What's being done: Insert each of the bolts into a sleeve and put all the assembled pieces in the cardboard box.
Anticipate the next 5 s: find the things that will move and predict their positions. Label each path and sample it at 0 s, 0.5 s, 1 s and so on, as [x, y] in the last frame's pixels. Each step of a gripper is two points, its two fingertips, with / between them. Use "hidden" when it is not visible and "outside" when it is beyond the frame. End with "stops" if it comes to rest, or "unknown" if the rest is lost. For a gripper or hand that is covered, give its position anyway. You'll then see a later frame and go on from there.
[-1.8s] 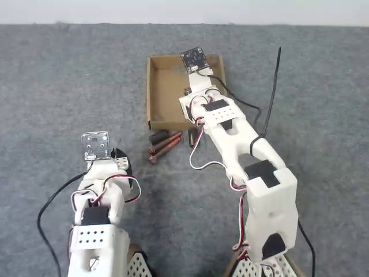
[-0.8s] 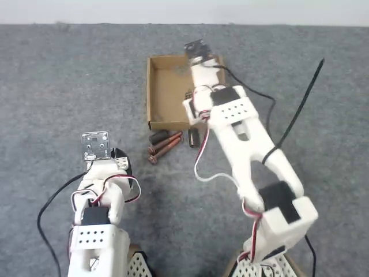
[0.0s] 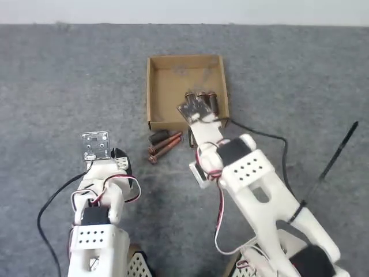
black sleeve: [194, 137] [194, 137] [194, 137] [194, 137] hidden hidden hidden hidden hidden hidden [236, 166]
right gripper: [192, 147]/[206, 140] [189, 142]/[204, 135] [188, 140]/[203, 132] [187, 140]/[203, 133] [187, 140]/[203, 134] [187, 140]/[202, 134] [187, 141]/[201, 135] [187, 140]/[199, 136] [192, 142]/[202, 138] [210, 153]/[220, 149] [230, 164]/[241, 161]

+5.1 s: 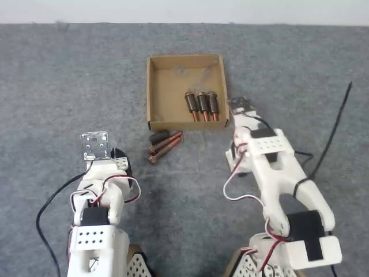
copper bolt: [165, 150] [165, 150] [165, 150] [165, 150] [165, 150] [165, 150] [165, 150] hidden hidden hidden [156, 157]
left gripper: [112, 149]/[116, 148] [112, 147]/[116, 145] [133, 143]/[137, 141] [145, 147]/[151, 145] [159, 151]/[169, 152] [157, 151]/[170, 154] [152, 153]/[165, 156] [151, 154]/[163, 159] [152, 155]/[162, 161] [150, 156]/[158, 162] [147, 157]/[153, 161]

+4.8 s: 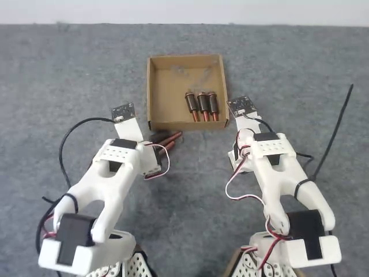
copper bolt: [159, 155] [152, 160] [146, 165] [143, 168] [143, 169] [143, 169] [143, 169] [143, 169] [139, 170] [134, 159] [132, 147]
left gripper: [149, 156]/[156, 162] [143, 159]/[149, 160] [136, 162]/[142, 159] [133, 163]/[142, 159] [133, 163]/[145, 160] [132, 164]/[146, 159] [132, 166]/[145, 158] [132, 164]/[141, 158] [131, 163]/[138, 160] [129, 152]/[137, 151] [128, 140]/[135, 140]

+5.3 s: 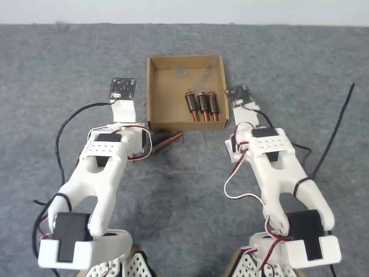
black sleeve: hidden hidden hidden [226, 78] [224, 102] [218, 124] [210, 134] [207, 136] [204, 138] [201, 139] [199, 140]
copper bolt: [132, 145] [132, 145] [132, 145] [132, 145] [132, 145] [132, 145] [134, 142] [147, 123] [159, 104] [172, 92] [164, 96]
left gripper: [128, 139]/[135, 139] [128, 139]/[135, 139] [128, 139]/[135, 139] [128, 139]/[135, 139] [128, 139]/[135, 139] [128, 139]/[135, 139] [130, 135]/[138, 135] [143, 117]/[150, 117] [155, 99]/[163, 99] [168, 88]/[176, 88] [160, 91]/[168, 91]
right gripper: [234, 150]/[244, 147] [228, 110]/[239, 107] [223, 77]/[233, 74] [220, 77]/[232, 75] [218, 101]/[230, 98] [212, 125]/[224, 121] [203, 135]/[216, 130] [200, 137]/[213, 132] [197, 138]/[209, 133] [195, 140]/[207, 134] [193, 141]/[205, 136]

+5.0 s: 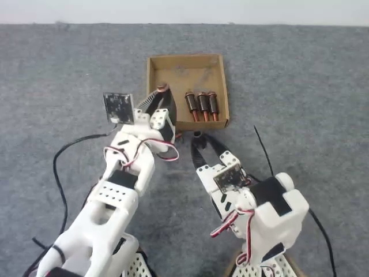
black sleeve: [199, 140] [186, 136] [182, 128] [180, 127] [182, 132] [185, 137] [185, 138] [185, 141] [177, 140] [174, 142] [175, 142]
copper bolt: [164, 96] [163, 101] [162, 101] [160, 100] [164, 102] [168, 105] [168, 108] [169, 111] [161, 115] stops
left gripper: [160, 91]/[168, 91] [158, 96]/[167, 96] [156, 96]/[165, 96] [154, 95]/[163, 95] [158, 97]/[167, 97] [163, 100]/[172, 100] [163, 103]/[171, 103] [163, 107]/[172, 107] [155, 111]/[164, 111] stops
right gripper: [193, 141]/[205, 136] [181, 138]/[191, 132] [176, 131]/[187, 124] [175, 130]/[186, 123] [177, 135]/[187, 128] [179, 140]/[190, 133] [179, 141]/[190, 134] [180, 144]/[190, 137] [172, 143]/[182, 136] [169, 146]/[179, 138] [170, 146]/[180, 138]

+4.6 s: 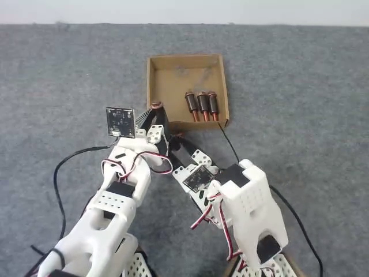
black sleeve: [174, 143] [175, 142] [176, 140] [178, 140] [178, 140] [178, 141] [179, 141] [180, 140] [182, 139] [186, 134] [194, 122]
copper bolt: [160, 114] [162, 113] [164, 112] [167, 119] [170, 129] [172, 134] [175, 136] [179, 138] [183, 139] [187, 135] [194, 123]
left gripper: [153, 110]/[161, 109] [155, 109]/[164, 108] [158, 108]/[166, 107] [161, 114]/[169, 114] [164, 124]/[173, 125] [166, 129]/[175, 130] [166, 129]/[179, 131] [166, 128]/[184, 130] [164, 128]/[187, 130] [146, 134]/[170, 133] [117, 139]/[140, 134]
right gripper: [169, 147]/[179, 138] [170, 145]/[180, 137] [171, 144]/[181, 136] [173, 143]/[183, 136] [173, 143]/[183, 136] [172, 144]/[183, 137] [174, 144]/[184, 137] [175, 143]/[186, 136] [178, 141]/[188, 134] [181, 137]/[192, 130] [188, 123]/[200, 118]

